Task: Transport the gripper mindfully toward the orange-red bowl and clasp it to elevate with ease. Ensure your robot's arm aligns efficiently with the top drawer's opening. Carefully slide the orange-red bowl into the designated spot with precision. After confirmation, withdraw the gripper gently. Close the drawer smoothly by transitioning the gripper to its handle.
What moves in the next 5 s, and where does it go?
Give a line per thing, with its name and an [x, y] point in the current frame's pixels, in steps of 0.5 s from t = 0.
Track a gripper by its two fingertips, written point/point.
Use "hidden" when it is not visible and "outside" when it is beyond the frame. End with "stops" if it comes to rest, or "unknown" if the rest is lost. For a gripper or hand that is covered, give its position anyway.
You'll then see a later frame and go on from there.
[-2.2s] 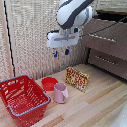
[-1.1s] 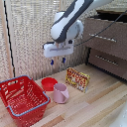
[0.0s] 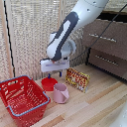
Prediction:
orange-red bowl: [49, 84] [49, 84] [49, 84] [48, 84] [46, 83] [47, 73] [49, 59] [53, 46] [57, 34] [65, 18] [73, 3]
gripper: [60, 76]/[50, 77] [61, 82]/[51, 83] [60, 84]/[49, 86] [57, 85]/[50, 86] [53, 84]/[53, 84] [55, 73]/[54, 73] [57, 60]/[56, 60] [60, 48]/[60, 48] [65, 35]/[65, 35] [73, 20]/[73, 20] [83, 4]/[82, 4]

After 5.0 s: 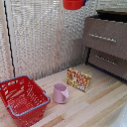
orange-red bowl: [73, 3] [84, 0] [96, 0] [106, 1] [113, 5] [114, 9] [114, 12] hidden hidden hidden hidden
gripper: [83, 4]/[82, 4] outside outside outside [124, 6]/[124, 6] [125, 12]/[124, 12] [125, 14]/[124, 14] outside/[121, 12] outside/[115, 3] [125, 2]/[110, 0] outside/[107, 0]

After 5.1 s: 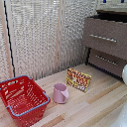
gripper: outside/[107, 0] outside/[105, 4] outside/[104, 7] [115, 2]/[100, 11] [114, 3]/[101, 14] [109, 8]/[97, 20] [96, 19]/[87, 31] [92, 26]/[86, 38] [92, 29]/[88, 41] [98, 31]/[94, 42] [103, 32]/[98, 43]

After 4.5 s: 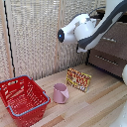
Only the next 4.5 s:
brown drawer with silver handle: [106, 36] [107, 35] [108, 35] [107, 36] [107, 36] [110, 34] [113, 32] [114, 31] stops
gripper: [98, 31]/[94, 42] [103, 32]/[98, 43] [106, 33]/[102, 44] [105, 36]/[102, 44] [105, 36]/[104, 38] [108, 34]/[108, 36] [113, 30]/[112, 32] [118, 30]/[117, 32] [118, 30]/[117, 32] [113, 28]/[110, 36]

